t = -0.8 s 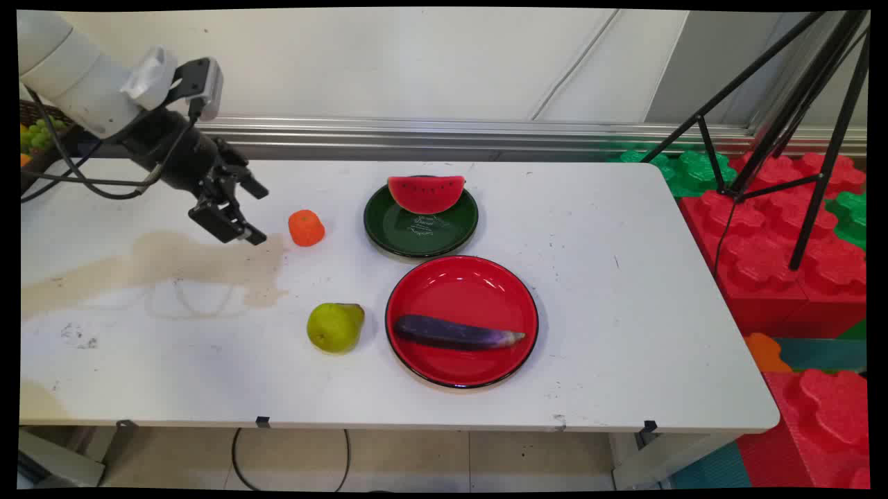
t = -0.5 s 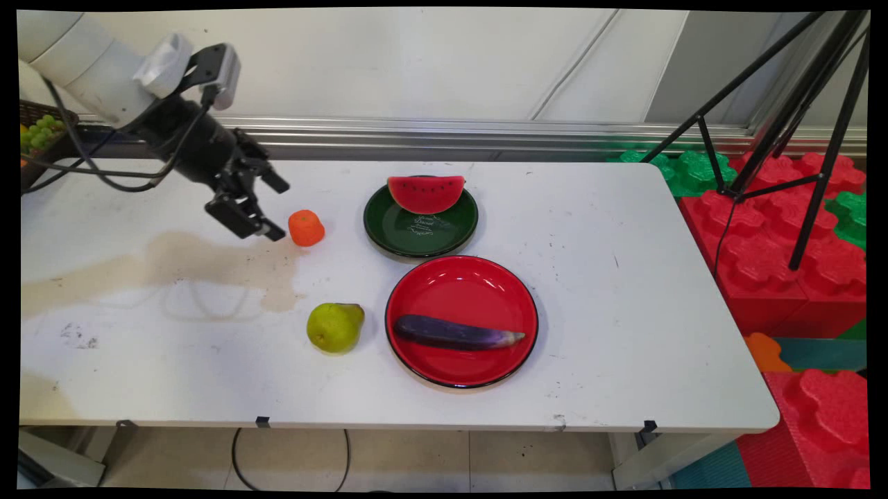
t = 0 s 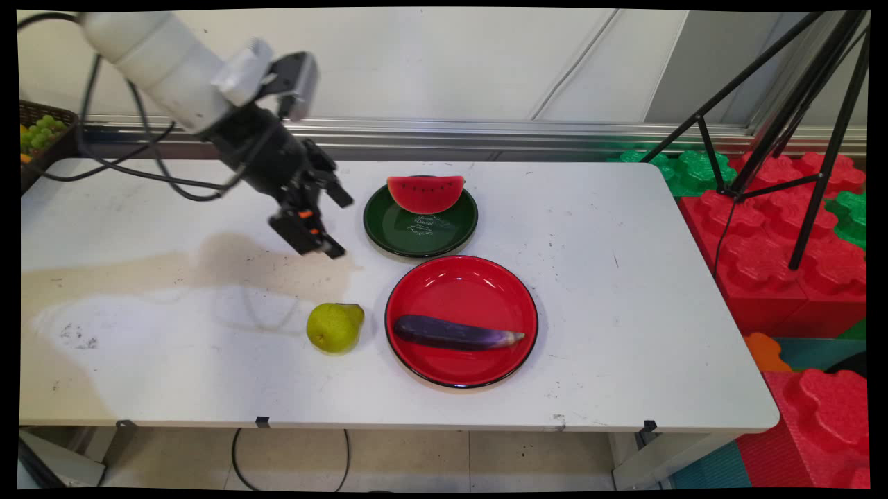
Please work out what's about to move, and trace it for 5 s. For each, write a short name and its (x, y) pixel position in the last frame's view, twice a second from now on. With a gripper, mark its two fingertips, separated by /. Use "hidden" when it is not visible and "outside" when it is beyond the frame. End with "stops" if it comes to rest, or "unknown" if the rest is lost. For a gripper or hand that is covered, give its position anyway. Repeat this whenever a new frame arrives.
purple eggplant: (457, 333) (457, 333) (457, 333) (457, 333) (457, 334) (461, 320) (461, 286) (445, 230) (384, 200) (311, 214) (300, 234)
black robot gripper: (340, 254)/(348, 202) (379, 290)/(391, 239) (418, 327)/(434, 276) (443, 351)/(455, 301) (454, 355)/(462, 318) (460, 337)/(466, 308) (459, 299)/(464, 275) (444, 242)/(448, 219) (384, 211)/(387, 190) (317, 224)/(318, 203) (306, 244)/(306, 223)

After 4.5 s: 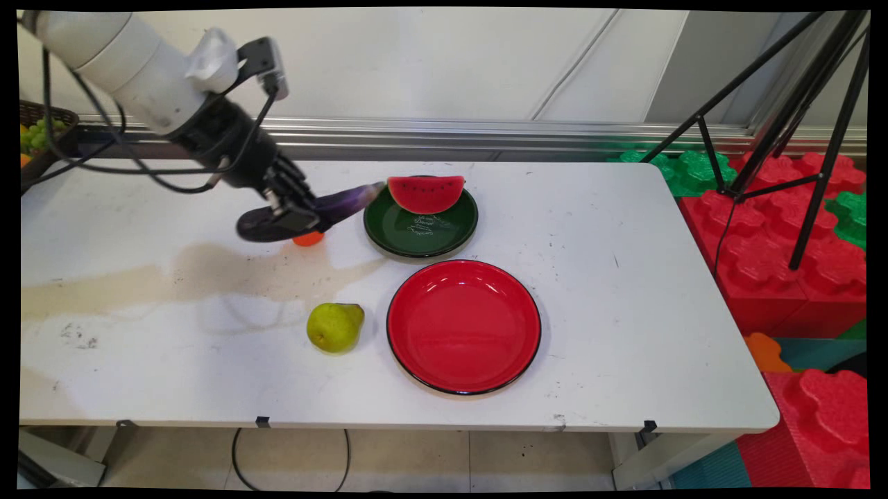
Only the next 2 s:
purple eggplant: (307, 215) (299, 236) (291, 256) (285, 277) (286, 287)
black robot gripper: (312, 225)/(314, 204) (306, 245)/(305, 224) (300, 265)/(297, 244) (294, 285)/(289, 264) (299, 293)/(291, 272)

